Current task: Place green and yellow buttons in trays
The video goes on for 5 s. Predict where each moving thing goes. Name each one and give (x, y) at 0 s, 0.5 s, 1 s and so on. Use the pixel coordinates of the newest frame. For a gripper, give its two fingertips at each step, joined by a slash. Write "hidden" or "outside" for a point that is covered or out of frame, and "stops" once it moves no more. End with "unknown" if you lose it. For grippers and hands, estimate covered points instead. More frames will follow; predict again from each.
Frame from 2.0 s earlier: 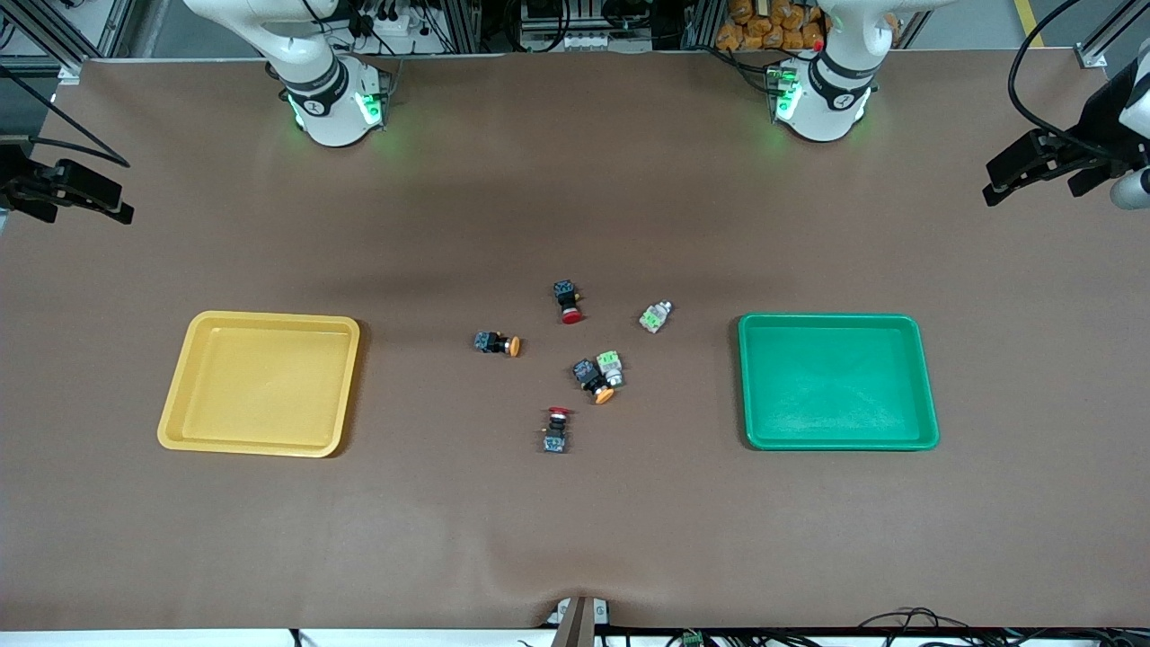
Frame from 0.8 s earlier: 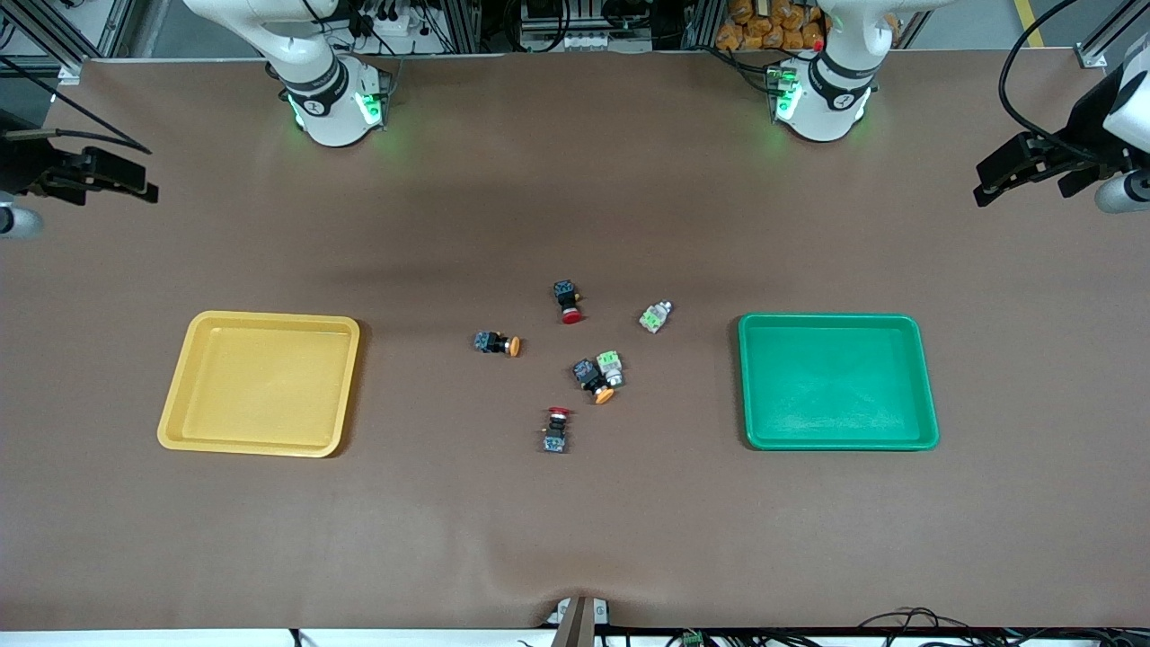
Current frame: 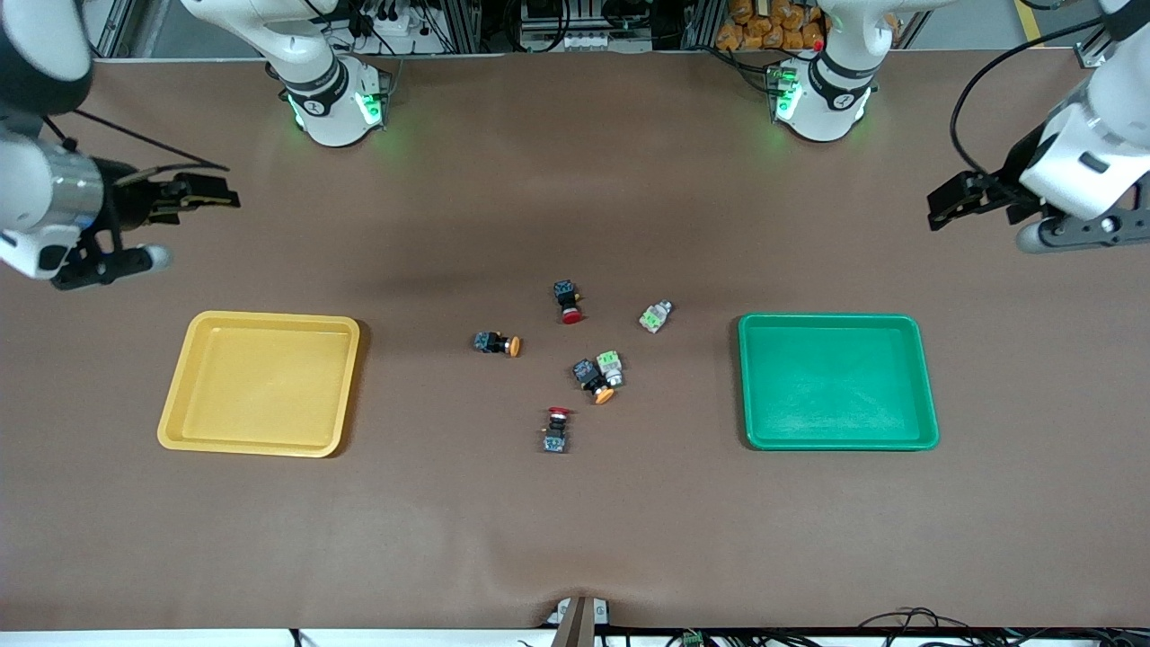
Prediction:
robot's left gripper: (932, 228)/(1004, 221) (857, 277)/(918, 264) (764, 315)/(813, 294) (701, 319)/(745, 293) (664, 325)/(700, 295) (649, 331)/(682, 300) (647, 333)/(678, 302) (643, 334)/(673, 303) (643, 330)/(665, 307) (672, 339)/(694, 316) (772, 368)/(798, 346)
robot's right gripper: (180, 216)/(236, 200) (192, 301)/(239, 298) (241, 355)/(287, 351) (310, 381)/(352, 376) (368, 384)/(412, 372) (417, 373)/(456, 344) (480, 352)/(505, 309) (485, 357)/(501, 314) (490, 361)/(505, 321) (495, 354)/(502, 336) (432, 365)/(443, 347)

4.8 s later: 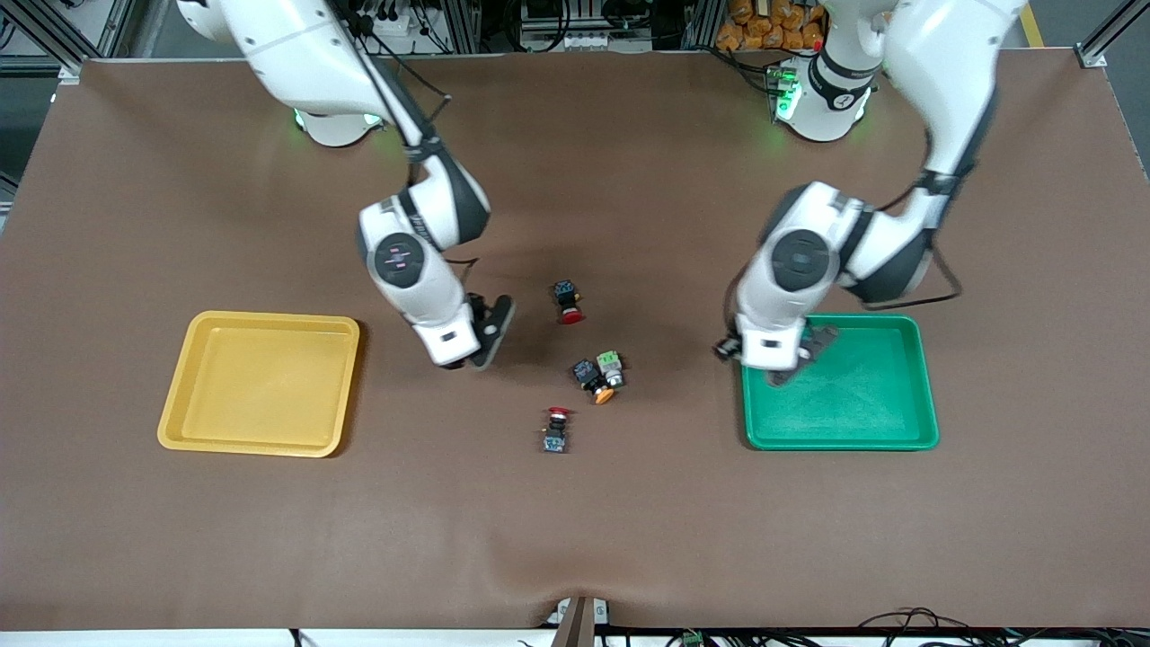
yellow push button: hidden (352, 374) (218, 379) (212, 386) stops
robot's left gripper: (729, 354)/(755, 332) (850, 381)/(877, 360) (879, 395)/(912, 368) (825, 396)/(863, 367) (702, 377)/(740, 348) (643, 372)/(681, 344) (641, 383)/(659, 340) (626, 389)/(626, 343) (623, 383)/(615, 338) stops
robot's right gripper: (468, 357)/(476, 339) (349, 381)/(364, 363) (207, 382)/(231, 367) (212, 394)/(254, 357) (284, 403)/(313, 356) (347, 386)/(367, 336) stops

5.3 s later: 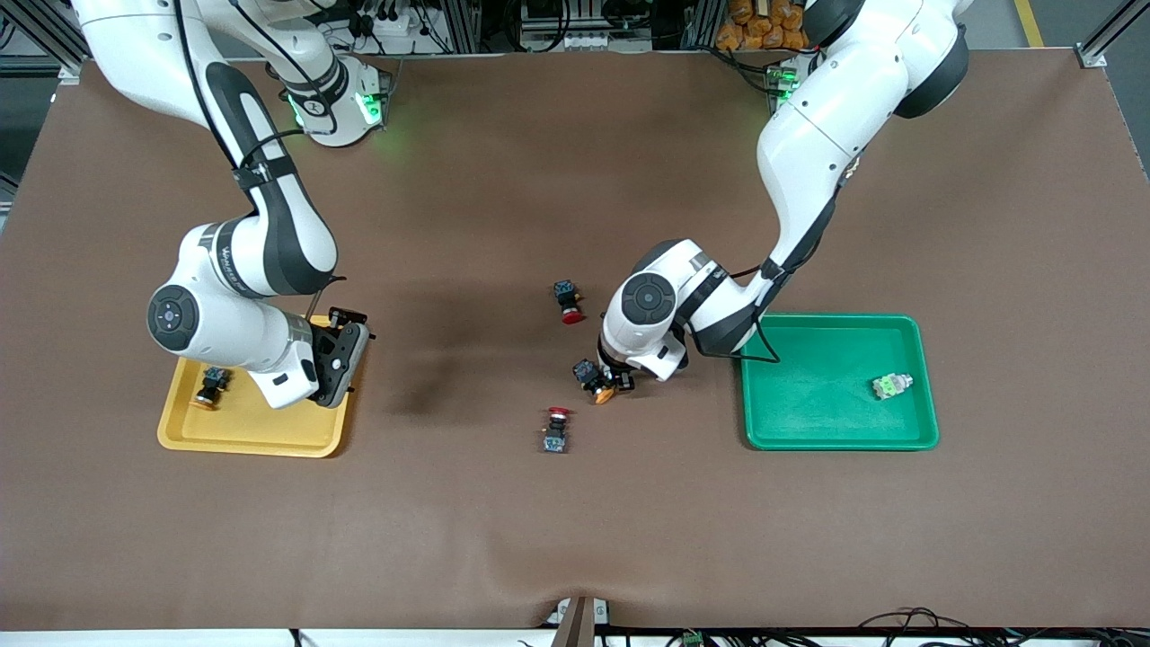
yellow push button: (593, 381) (593, 381) (593, 381) (593, 381) (593, 381) (594, 384) (582, 391) (548, 399) (376, 379) (273, 382) (261, 380)
green and white button: (611, 368) (646, 368) (745, 377) (813, 385) (834, 386) stops
robot's left gripper: (617, 382)/(609, 344) (641, 388)/(637, 355) (747, 397)/(751, 362) (827, 400)/(837, 368) (840, 411)/(855, 365) (854, 421)/(881, 376) (907, 411)/(960, 377) (968, 381)/(1041, 367) (987, 315)/(1060, 300) (981, 252)/(1058, 239) (975, 221)/(1052, 211)
robot's right gripper: (350, 386)/(369, 338) (372, 381)/(396, 334) (462, 378)/(493, 335) (548, 381)/(585, 348) (571, 389)/(607, 359) (578, 398)/(605, 373) (586, 403)/(602, 388) (536, 404)/(555, 388) (368, 373)/(389, 360) (227, 385)/(249, 371) (157, 388)/(206, 359)

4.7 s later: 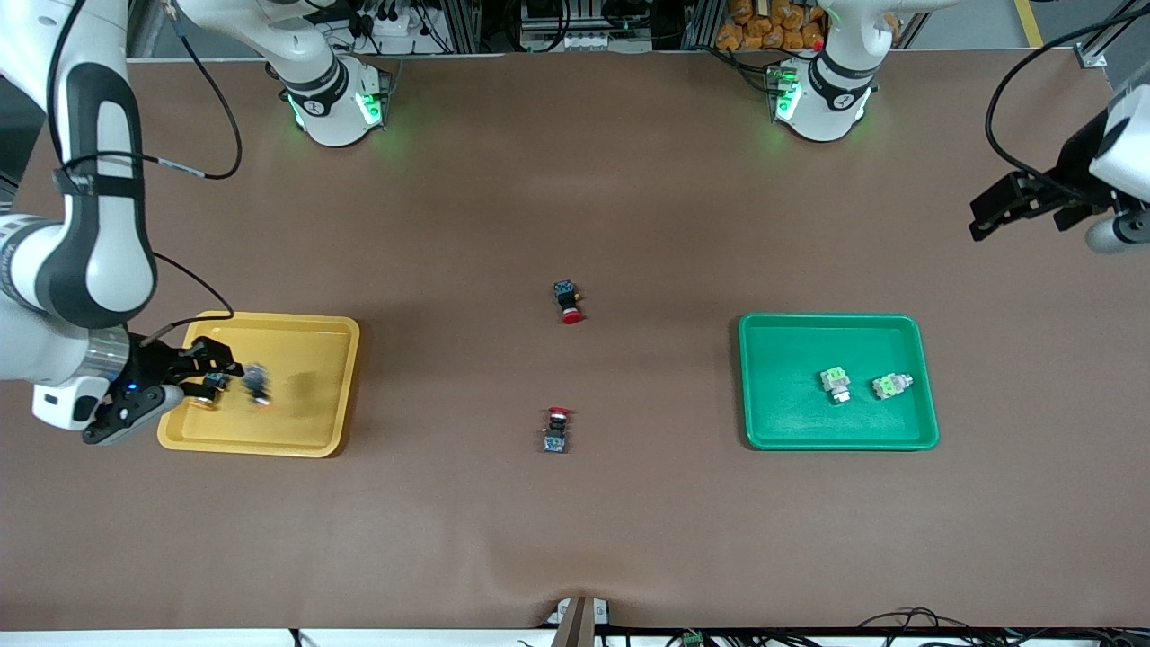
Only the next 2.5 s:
robot's left gripper: (975, 239)/(1051, 227) (973, 222)/(1050, 213) (969, 221)/(1046, 214) (969, 220)/(1046, 213) (981, 204)/(1058, 194) (985, 202)/(1064, 192)
robot's right gripper: (207, 391)/(239, 371) (122, 381)/(176, 352) (19, 321)/(93, 290) (40, 242)/(113, 228) (51, 223)/(123, 214) (49, 207)/(121, 202)

